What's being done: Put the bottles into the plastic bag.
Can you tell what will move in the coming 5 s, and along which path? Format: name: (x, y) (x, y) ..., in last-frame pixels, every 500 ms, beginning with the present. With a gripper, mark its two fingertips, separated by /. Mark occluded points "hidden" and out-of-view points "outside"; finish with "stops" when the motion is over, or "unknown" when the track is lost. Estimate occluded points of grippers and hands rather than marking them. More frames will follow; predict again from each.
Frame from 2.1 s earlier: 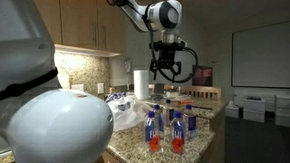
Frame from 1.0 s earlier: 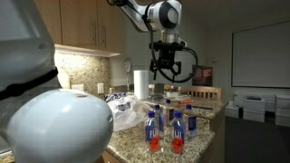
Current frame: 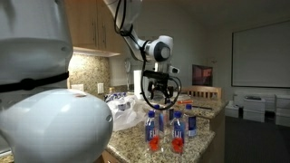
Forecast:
Fiji water bottle: (158, 122) (158, 122) (159, 122) (158, 117) (152, 108) (138, 104) (128, 106) (121, 110) (118, 114) (119, 115) (124, 117)
gripper: (165, 104)/(153, 100) (164, 114)/(154, 111) (162, 111)/(157, 110) (160, 110)/(156, 109) (158, 96)/(154, 94) (146, 97)/(142, 94) (136, 104)/(133, 101) (129, 107)/(126, 103) (126, 110)/(123, 107) (128, 110)/(123, 102) (132, 103)/(125, 94)

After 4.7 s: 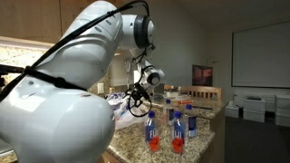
Fiji water bottle: (120, 115) (126, 118) stops
Fiji water bottle: (168, 114) (168, 114) (168, 114) (168, 114) (168, 114) (168, 114) (168, 113) (168, 113) (161, 111) (143, 108) (128, 106)
gripper: (130, 108)/(123, 99) (135, 100)/(127, 92) (154, 92)/(143, 86) (171, 96)/(157, 93) (171, 101)/(158, 100) (174, 103)/(162, 102) (169, 101)/(162, 101) (171, 100)/(167, 100) (168, 93)/(164, 92) (156, 90)/(152, 87) (137, 101)/(134, 98)

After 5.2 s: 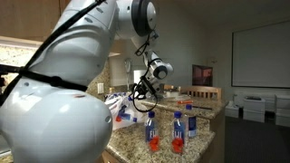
Fiji water bottle: (122, 106) (117, 110) (118, 115) (119, 119) stops
Fiji water bottle: (190, 122) (190, 122) (190, 122) (190, 122) (190, 122) (190, 122) (190, 122) (190, 122) (190, 122) (188, 118) (185, 111)
gripper: (132, 101)/(129, 97) (121, 103)/(118, 98) (136, 95)/(130, 86) (162, 80)/(152, 72) (186, 86)/(173, 81) (196, 103)/(182, 101) (195, 110)/(186, 109) (188, 113)/(184, 112) (194, 111)/(184, 110) (193, 108)/(184, 107) (191, 109)/(186, 108)

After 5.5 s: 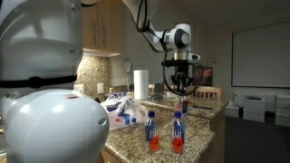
Fiji water bottle: (123, 119) (123, 119) (122, 119) (117, 117) stops
Fiji water bottle: (182, 104) (153, 93) (132, 105) (121, 108) (115, 107) (116, 108) (118, 110) stops
gripper: (184, 94)/(179, 93) (159, 81)/(155, 79) (141, 100)/(138, 97) (124, 106)/(122, 102) (120, 100)/(117, 94) (136, 95)/(130, 84) (148, 85)/(137, 77) (154, 84)/(140, 78) (161, 106)/(147, 100) (163, 112)/(151, 106) (167, 114)/(157, 111)

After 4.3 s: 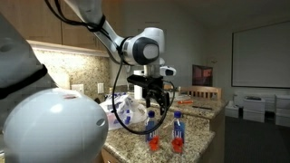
Fiji water bottle: (152, 133) (152, 133) (152, 133) (152, 133) (151, 132) (151, 132) (151, 132) (152, 131) (153, 128) (146, 120) (136, 110)
gripper: (162, 115)/(149, 108) (167, 111)/(157, 108) (165, 116)/(156, 111) (159, 116)/(151, 110) (157, 119)/(153, 116) (157, 115)/(153, 112) (156, 117)/(148, 112) (153, 119)/(148, 116) (151, 117)/(148, 116) (157, 94)/(153, 93) (147, 92)/(143, 90)

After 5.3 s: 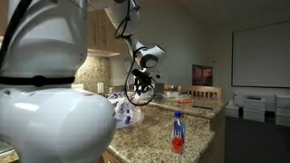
Fiji water bottle: (129, 103) (123, 101) (119, 96) (114, 96) (115, 101) (118, 106) (118, 109) (122, 111) stops
gripper: (139, 95)/(136, 93) (131, 101)/(129, 97) (132, 91)/(130, 86) (121, 96)/(120, 92) (130, 101)/(129, 96) (128, 102)/(126, 99) (126, 104)/(123, 100) (135, 100)/(129, 93) (150, 94)/(141, 87) (172, 83)/(158, 80) (176, 97)/(163, 93)

